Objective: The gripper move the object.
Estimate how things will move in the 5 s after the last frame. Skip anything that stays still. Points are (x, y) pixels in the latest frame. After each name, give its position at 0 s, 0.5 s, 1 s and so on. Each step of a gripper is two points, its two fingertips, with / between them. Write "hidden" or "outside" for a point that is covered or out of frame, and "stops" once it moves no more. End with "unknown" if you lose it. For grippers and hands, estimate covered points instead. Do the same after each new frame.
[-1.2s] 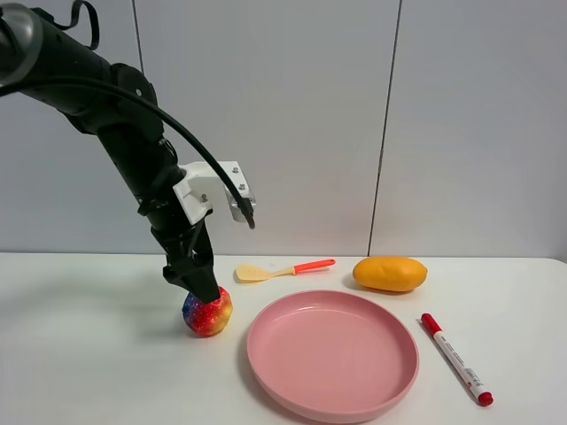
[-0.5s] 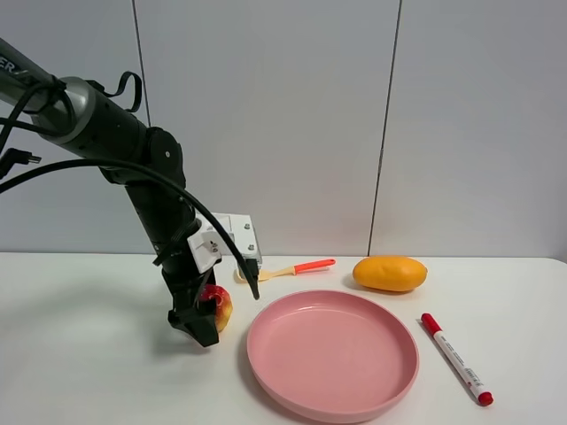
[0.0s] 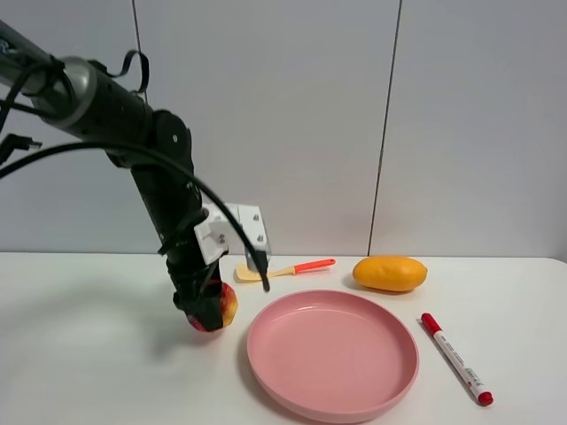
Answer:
multicolored ball: (212, 306) (258, 172) (338, 175) (406, 206) (439, 232) (428, 251) (417, 270) (411, 291) (414, 314) (417, 331) (416, 339)
pink plate: (332, 355) (332, 355) (332, 355) (332, 355) (332, 355) (332, 355) (332, 355) (331, 356) (328, 359) (320, 362) (315, 363)
black gripper: (214, 328)/(214, 304) (273, 188)/(256, 173) (356, 192)/(332, 177) (428, 223)/(401, 205) (467, 247)/(435, 230) (455, 267)/(424, 249) (443, 287)/(414, 269) (437, 309)/(409, 290) (439, 331)/(412, 312) (443, 348)/(415, 328) (442, 356)/(414, 336)

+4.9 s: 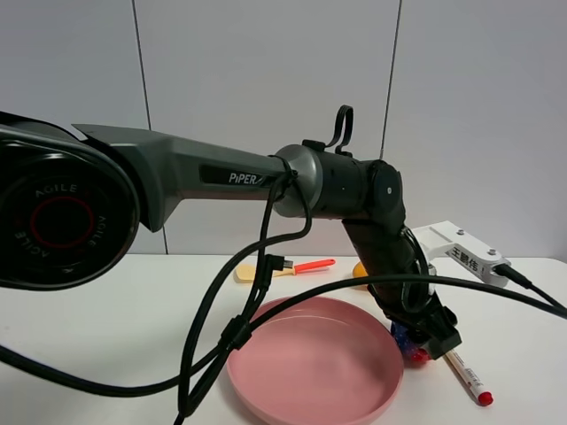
multicolored ball: (415, 339) (427, 316) (397, 302) (367, 287) (337, 274) (311, 267) (295, 263) (292, 263) stops
black gripper: (441, 355)/(413, 336) (455, 322)/(424, 305) (398, 230)/(357, 213) (341, 139)/(291, 121) (298, 69)/(241, 50) outside outside outside outside outside outside

